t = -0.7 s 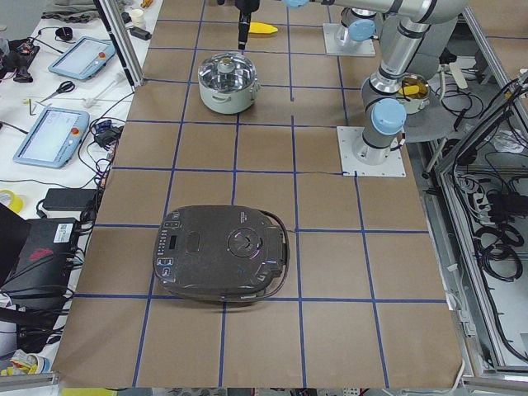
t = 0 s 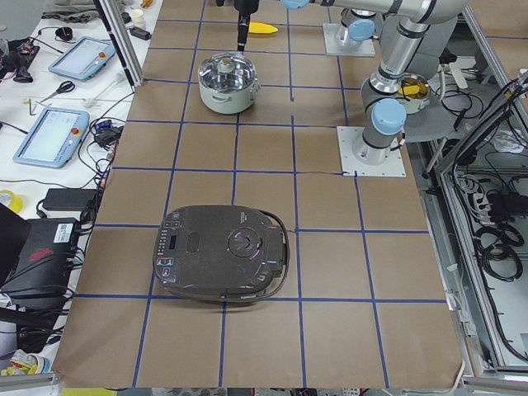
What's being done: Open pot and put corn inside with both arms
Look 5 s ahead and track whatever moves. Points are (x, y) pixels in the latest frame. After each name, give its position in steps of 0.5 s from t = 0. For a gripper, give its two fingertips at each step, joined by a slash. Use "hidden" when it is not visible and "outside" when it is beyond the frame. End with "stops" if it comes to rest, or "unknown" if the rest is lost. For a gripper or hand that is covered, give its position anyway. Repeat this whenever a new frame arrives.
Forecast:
glass pot lid: (227, 71) (227, 71) (227, 71) (227, 71) (227, 71) (227, 71) (227, 71) (227, 71) (227, 71) (225, 75) (222, 82)
right gripper: (241, 51)/(241, 48) (242, 53)/(242, 50) (242, 55)/(242, 51) (242, 56)/(242, 52) (241, 57)/(241, 53) (235, 60)/(235, 55) (229, 64)/(229, 58) (225, 69)/(225, 62) (225, 70)/(225, 65) (224, 74)/(224, 69) (221, 80)/(221, 75)

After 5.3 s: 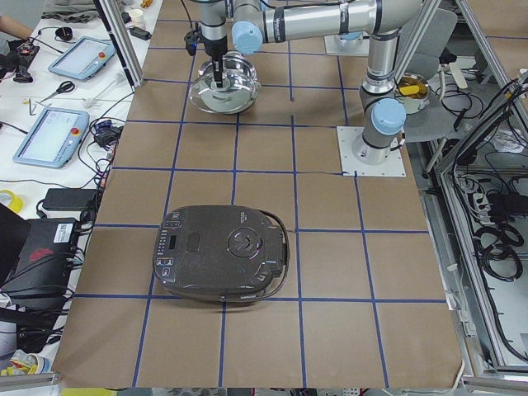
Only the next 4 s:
glass pot lid: (220, 91) (223, 136) (226, 159) (229, 167) (231, 175) stops
yellow corn cob: hidden (225, 21) (226, 35) (227, 60) (228, 83) stops
right gripper: (219, 87)/(219, 82) (220, 135)/(220, 129) (223, 159)/(223, 152) (226, 167)/(226, 160) (229, 172)/(229, 165) (230, 125)/(230, 118) (235, 97)/(235, 91) (240, 80)/(240, 74) (246, 62)/(246, 57)
left gripper: outside (222, 26)/(222, 19) (223, 37)/(223, 30) (224, 56)/(224, 49) (225, 73)/(225, 67) outside outside outside outside

